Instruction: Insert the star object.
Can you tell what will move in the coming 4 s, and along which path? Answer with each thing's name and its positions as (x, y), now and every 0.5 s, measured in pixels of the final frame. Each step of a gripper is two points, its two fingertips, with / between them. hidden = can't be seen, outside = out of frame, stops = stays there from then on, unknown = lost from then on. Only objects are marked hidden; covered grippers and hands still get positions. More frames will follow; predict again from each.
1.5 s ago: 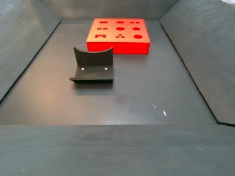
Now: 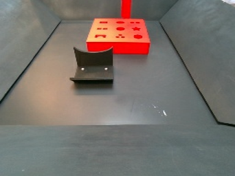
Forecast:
red star peg: (126, 4) (130, 7) (136, 10) (138, 16) (137, 17) (136, 19) (137, 23) (136, 26) (137, 28)
robot gripper: outside (128, 1)/(135, 3) (135, 3)/(142, 6) (137, 8)/(144, 11) (135, 9)/(143, 12) (134, 12)/(142, 14) (134, 16)/(142, 19) (134, 19)/(142, 22) (136, 21)/(143, 24)

